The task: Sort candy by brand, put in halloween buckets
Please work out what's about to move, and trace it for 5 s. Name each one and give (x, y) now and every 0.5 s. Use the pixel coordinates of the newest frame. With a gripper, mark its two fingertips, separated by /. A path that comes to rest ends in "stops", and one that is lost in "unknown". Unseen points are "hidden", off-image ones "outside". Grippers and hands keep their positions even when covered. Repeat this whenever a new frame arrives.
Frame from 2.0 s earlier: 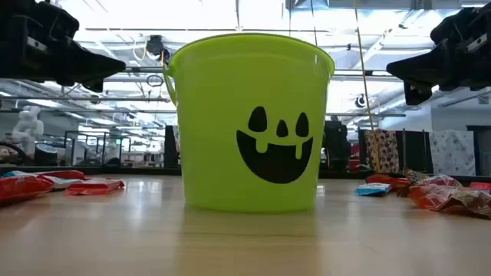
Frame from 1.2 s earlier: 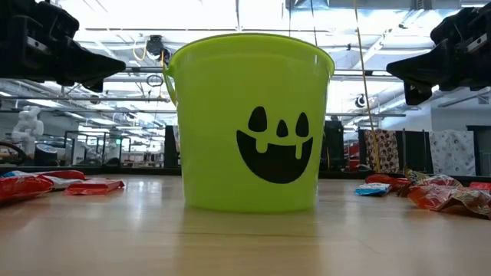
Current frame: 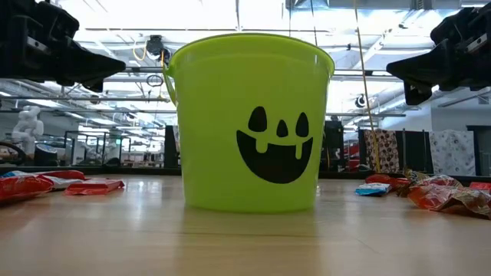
robot's left gripper: (123, 65)/(122, 65) (123, 65)/(122, 65) (123, 65)/(122, 65) (123, 65)/(122, 65) (123, 65)/(122, 65) (123, 65)/(122, 65) (123, 64)/(123, 64) (123, 64)/(123, 64) (126, 40)/(126, 39) outside (167, 14)/(167, 13)
robot's right gripper: (387, 70)/(387, 70) (387, 70)/(387, 70) (387, 70)/(387, 70) (387, 70)/(387, 70) (387, 70)/(387, 70) (386, 70)/(386, 70) (390, 7)/(390, 7) outside (358, 18)/(358, 18) (361, 34)/(361, 34) (395, 90)/(395, 90)

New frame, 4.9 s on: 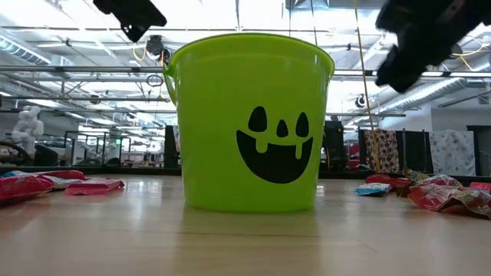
robot's left gripper: (164, 20)/(164, 19) (170, 17)/(170, 17) (172, 24)/(172, 24) (172, 24)/(172, 24) (172, 24)/(172, 24) (172, 24)/(172, 24) (172, 23)/(172, 23) (180, 14)/(180, 14) (181, 13)/(181, 13) (182, 13)/(182, 13) (184, 10)/(184, 10)
robot's right gripper: (381, 86)/(381, 86) outside/(487, 112) outside outside outside outside outside outside outside outside outside

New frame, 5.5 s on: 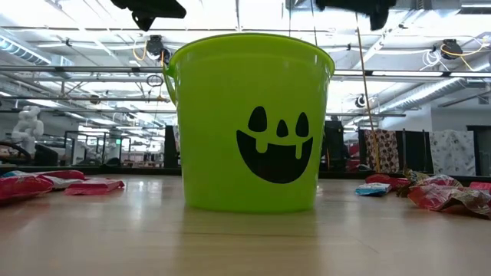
red wrapped candy bar: (58, 177) (58, 177) (58, 177) (58, 177) (58, 177) (58, 177) (61, 177) (63, 177) (65, 177) (78, 177) (90, 178)
blue and white candy packet: (41, 181) (41, 181) (41, 181) (41, 181) (41, 181) (41, 181) (42, 181) (43, 181) (44, 181) (52, 181) (60, 182)
robot's left gripper: (184, 12)/(184, 12) (185, 11)/(185, 10) (185, 12)/(185, 11) (177, 27)/(177, 27) (136, 87)/(136, 86) (49, 141)/(44, 138) (5, 151)/outside (6, 178)/outside (18, 181)/(4, 187) (44, 172)/(44, 172) (56, 156)/(56, 156)
robot's right gripper: (318, 8)/(318, 8) (285, 63)/(285, 63) (268, 98)/(271, 99) (272, 57)/(277, 64) (307, 5)/(302, 19) (330, 8)/(321, 24) (331, 9)/(321, 24) (331, 8)/(321, 23) (331, 8)/(321, 23) (330, 8)/(321, 23) (326, 12)/(318, 26)

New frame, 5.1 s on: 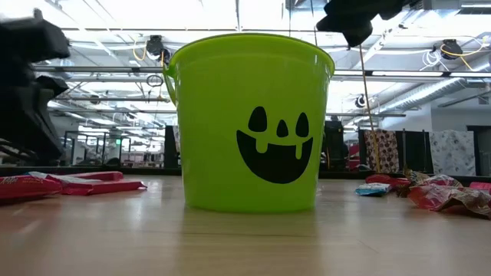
red wrapped candy bar: (93, 178) (93, 178) (93, 178) (90, 178) (84, 179) (79, 179) (78, 179) (79, 179) stops
blue and white candy packet: (61, 182) (61, 182) (61, 182) (61, 179) (62, 172) (56, 167) (56, 171) (49, 179) (40, 182) stops
robot's left gripper: (62, 156)/(62, 156) (79, 161)/(77, 162) (93, 166)/(83, 173) (116, 170)/(106, 175) (96, 180)/(84, 184) (85, 185)/(71, 188) (99, 182)/(87, 185) (74, 155)/(60, 156) (61, 171)/(42, 175) (57, 184)/(37, 189) (60, 187)/(42, 191)
robot's right gripper: (326, 12)/(318, 26) (327, 13)/(318, 26) (327, 13)/(318, 26) (327, 14)/(319, 27) (328, 16)/(319, 28) (328, 16)/(319, 28) (328, 16)/(319, 28) (331, 21)/(322, 33) stops

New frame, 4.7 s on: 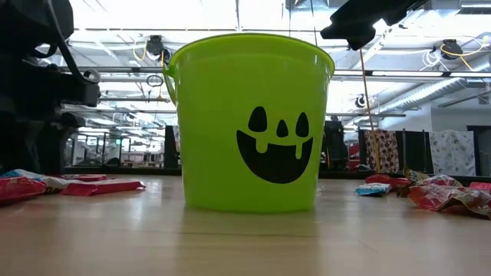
red wrapped candy bar: (79, 179) (83, 176) (98, 149) (155, 30) (192, 6) (224, 7) (239, 9) (227, 8) (212, 10) (205, 16) (203, 25)
robot's left gripper: (57, 185)/(35, 191) (60, 188)/(46, 191) (87, 164)/(78, 166) (159, 45)/(155, 38) outside (231, 40)/(235, 42) (233, 25)/(237, 25) (228, 19)/(232, 19) (210, 11)/(214, 10) (197, 41)/(200, 41) (201, 25)/(205, 19)
robot's right gripper: (332, 22)/(323, 35) (332, 22)/(323, 34) (332, 22)/(323, 34) (332, 22)/(323, 34) (331, 22)/(322, 34) (324, 31)/(317, 40) (310, 47)/(309, 50) (299, 54)/(301, 58) (297, 57)/(299, 61) (299, 67)/(300, 72) (292, 35)/(294, 52)

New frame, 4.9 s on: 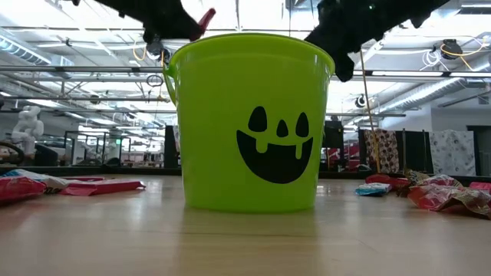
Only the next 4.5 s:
red wrapped candy bar: (203, 25) hidden hidden hidden (247, 7) hidden hidden hidden hidden hidden
robot's left gripper: (199, 33)/(204, 28) outside outside outside (225, 7)/outside (234, 95)/(241, 84) (232, 90)/(242, 74) (167, 22)/(174, 8) (143, 26)/(147, 11) (54, 97)/(73, 89)
robot's right gripper: (294, 49)/(297, 63) outside outside/(331, 12) (335, 4)/(332, 17) (333, 10)/(333, 24) outside/(318, 10) outside/(316, 5) (322, 11)/(327, 25) (327, 11)/(333, 27) (337, 19)/(345, 32)

